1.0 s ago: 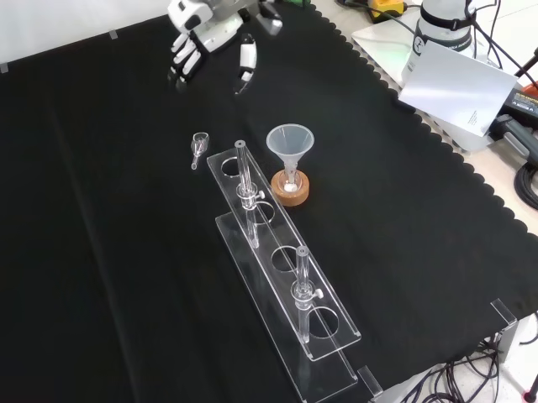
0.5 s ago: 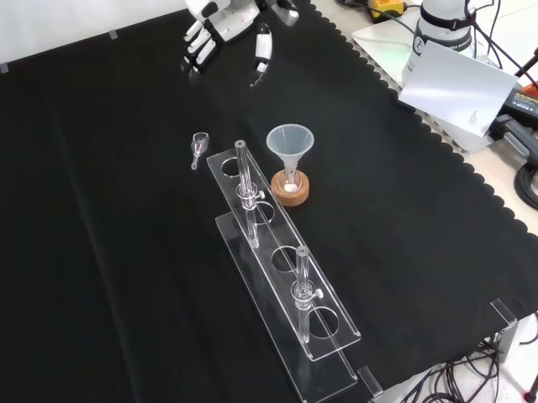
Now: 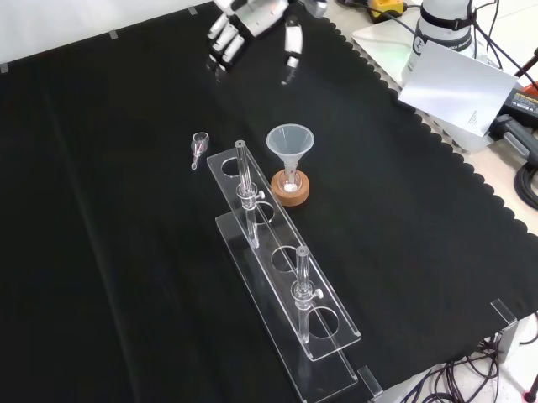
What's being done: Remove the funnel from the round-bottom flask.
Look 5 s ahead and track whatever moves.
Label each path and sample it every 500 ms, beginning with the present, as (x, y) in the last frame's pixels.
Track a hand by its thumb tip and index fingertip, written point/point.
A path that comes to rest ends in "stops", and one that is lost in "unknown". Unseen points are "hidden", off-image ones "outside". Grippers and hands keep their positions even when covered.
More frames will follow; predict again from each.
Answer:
white five-fingered robot hand: (284, 82)/(220, 78) (314, 102)/(242, 104) (330, 117)/(255, 123) (336, 125)/(261, 132) (342, 133)/(268, 142) (343, 141)/(268, 150) (330, 144)/(255, 149) (329, 147)/(255, 152) (328, 149)/(257, 154) stops

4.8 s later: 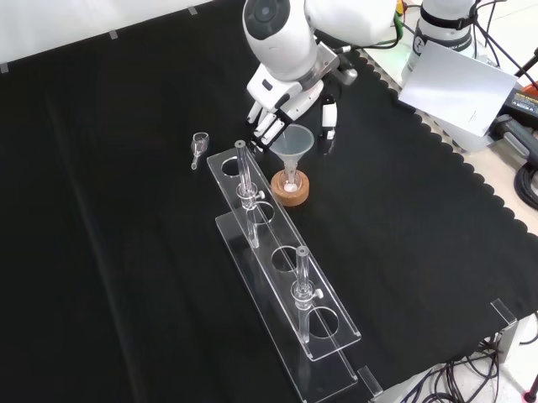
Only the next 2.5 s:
translucent plastic funnel: (290, 147) (291, 144) (293, 140) (294, 133) (293, 123) (292, 113)
white five-fingered robot hand: (326, 151)/(259, 157) (324, 147)/(260, 151) (322, 143)/(261, 145) (322, 136)/(261, 140) (321, 126)/(260, 129) (322, 117)/(258, 117)

